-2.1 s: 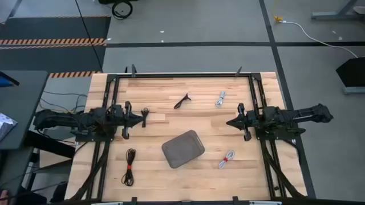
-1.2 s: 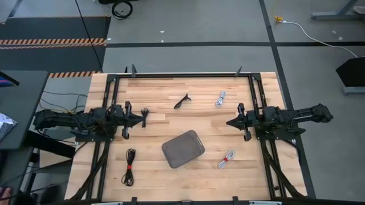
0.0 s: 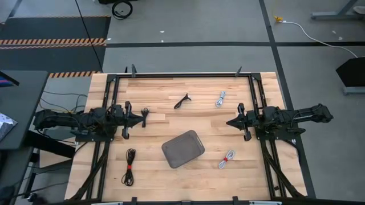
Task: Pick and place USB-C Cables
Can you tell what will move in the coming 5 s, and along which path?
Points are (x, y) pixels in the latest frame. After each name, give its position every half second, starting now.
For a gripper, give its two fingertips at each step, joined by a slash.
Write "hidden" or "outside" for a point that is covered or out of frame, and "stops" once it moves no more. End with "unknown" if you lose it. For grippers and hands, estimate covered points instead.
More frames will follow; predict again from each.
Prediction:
robot's left gripper: (145, 118)/(145, 119) (145, 118)/(145, 119) (145, 118)/(145, 119) (145, 118)/(145, 118) (145, 118)/(145, 118) (143, 115)/(143, 115) (140, 102)/(140, 104) (136, 99)/(142, 103) (137, 112)/(144, 115) (144, 115)/(150, 119) (142, 116)/(147, 120)
robot's right gripper: (226, 123)/(226, 123) (226, 123)/(226, 123) (226, 123)/(226, 123) (226, 123)/(226, 123) (226, 123)/(226, 122) (230, 117)/(230, 117) (230, 110)/(230, 109) (230, 107)/(231, 103) stops

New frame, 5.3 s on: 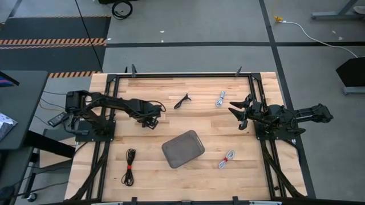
small black cable: (145, 117) (146, 116) (148, 113) hidden hidden hidden (180, 146) stops
robot's left gripper: (142, 118)/(147, 122) (145, 120)/(146, 121) (153, 114)/(154, 115) (178, 114)/(178, 115) (176, 135)/(176, 137) (175, 145)/(175, 146) (177, 144)/(178, 145) (177, 145)/(179, 149) (164, 144)/(167, 150) (145, 149)/(150, 155) (128, 163)/(135, 165)
robot's right gripper: (228, 108)/(230, 102) (228, 108)/(230, 102) (229, 106)/(230, 101) (232, 105)/(233, 100) (225, 111)/(226, 106) (225, 112)/(225, 107) (226, 107)/(227, 102) (228, 104)/(229, 99) (228, 104)/(230, 98) (237, 95)/(240, 90) (238, 95)/(240, 90)

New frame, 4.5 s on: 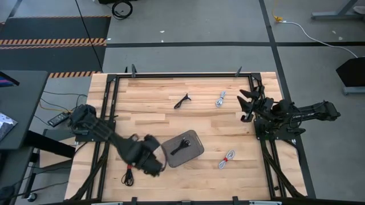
black cable with red tie: (129, 167) hidden hidden hidden hidden (129, 166) (141, 157) (158, 150) (173, 147) (180, 146) (181, 146)
robot's left gripper: (145, 149)/(150, 155) (128, 163)/(135, 165) (128, 165)/(135, 167) (126, 165)/(132, 167) (125, 165)/(132, 167) (129, 165)/(131, 166) (138, 155)/(140, 156) (175, 139)/(176, 140) (182, 140)/(183, 142) (182, 144)/(184, 147) (182, 142)/(185, 147)

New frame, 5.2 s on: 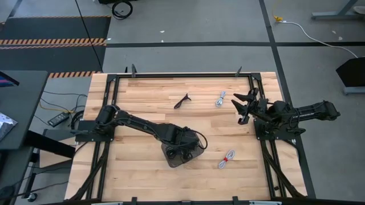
white cable with red tie: (226, 159) (226, 159) (226, 159) (226, 159) (226, 159) (225, 158) (223, 156) (222, 155) (220, 155) (212, 154) (201, 156)
robot's left gripper: (182, 143)/(185, 149) (192, 119)/(195, 125) (201, 126)/(202, 132) (200, 127)/(201, 133) (198, 141)/(198, 148) (197, 145)/(198, 151) (197, 145)/(197, 152) (196, 147)/(197, 154) (196, 148)/(197, 154) (196, 145)/(197, 152) (198, 136)/(200, 142)
robot's right gripper: (231, 100)/(233, 94) (223, 112)/(224, 107) (221, 135)/(219, 129) (229, 159)/(226, 153) (230, 160)/(227, 154) (229, 159)/(227, 152) (228, 154)/(228, 154) (229, 155)/(229, 154) (226, 154)/(226, 154) (216, 152)/(216, 151) (203, 153)/(202, 152)

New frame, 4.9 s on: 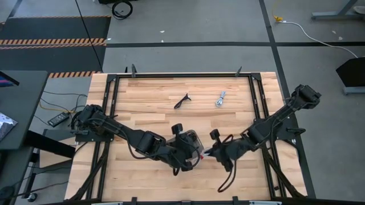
white cable with red tie: (202, 156) (193, 155) (195, 154) (198, 153) (198, 153) (198, 153) (191, 150) (183, 147) (182, 149) (182, 157) (182, 158)
robot's left gripper: (197, 139)/(199, 146) (199, 130)/(201, 137) (188, 128)/(190, 133) (213, 160)/(212, 164) (207, 135)/(207, 137) (195, 115)/(195, 115) (168, 118)/(168, 119) (161, 115)/(161, 115) stops
robot's right gripper: (205, 154)/(205, 153) (196, 153)/(196, 152) (195, 154)/(195, 153) (201, 151)/(201, 151) (203, 151)/(203, 151) (203, 152)/(203, 151) (195, 149)/(195, 148) (188, 149)/(188, 148) (187, 151)/(187, 151) (187, 150)/(186, 147) (187, 150)/(186, 146)

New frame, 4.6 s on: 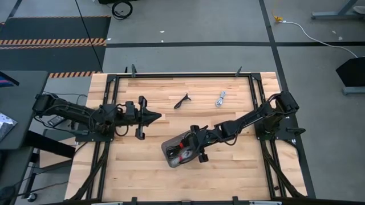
robot's right gripper: (187, 151)/(186, 147) (184, 148)/(184, 143) (196, 100)/(198, 96) (211, 88)/(213, 86) (218, 95)/(221, 94) (220, 98)/(224, 97) (220, 96)/(223, 95) (220, 98)/(224, 98) (219, 98)/(223, 98) (219, 101)/(220, 101) (213, 107)/(214, 107)

